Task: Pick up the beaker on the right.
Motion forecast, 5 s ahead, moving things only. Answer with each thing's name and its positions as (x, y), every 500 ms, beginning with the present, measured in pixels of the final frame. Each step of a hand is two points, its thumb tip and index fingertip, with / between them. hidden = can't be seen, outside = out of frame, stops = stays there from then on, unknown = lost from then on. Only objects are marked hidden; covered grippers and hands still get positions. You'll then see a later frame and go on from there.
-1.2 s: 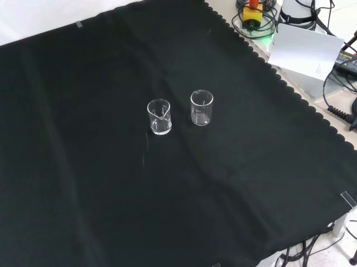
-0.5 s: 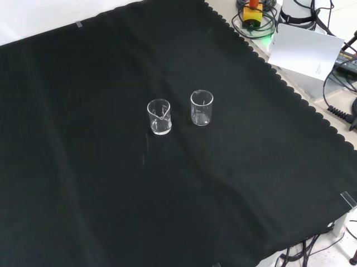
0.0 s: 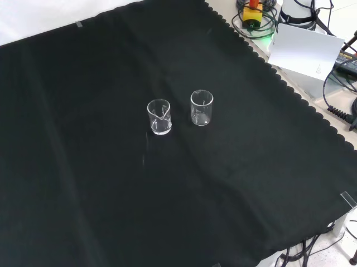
white robot hand: outside outside outside outside (178, 72)/(136, 72) (176, 79)/(135, 79) (172, 89)/(132, 92) (177, 96)/(137, 102) (180, 102)/(141, 109) (181, 106)/(141, 113) (181, 107)/(140, 115)

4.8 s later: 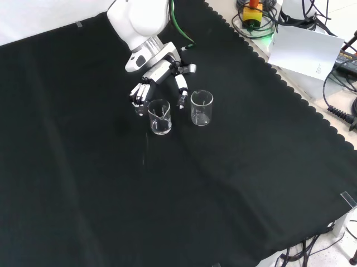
white robot hand: (181, 107)/(141, 115) (180, 107)/(139, 115) (179, 109)/(139, 117) (178, 110)/(139, 119) (176, 111)/(139, 120) (175, 112)/(139, 122) (175, 112)/(140, 123) (175, 113)/(140, 124) (175, 113)/(141, 125) (175, 114)/(144, 124) (176, 114)/(148, 124)

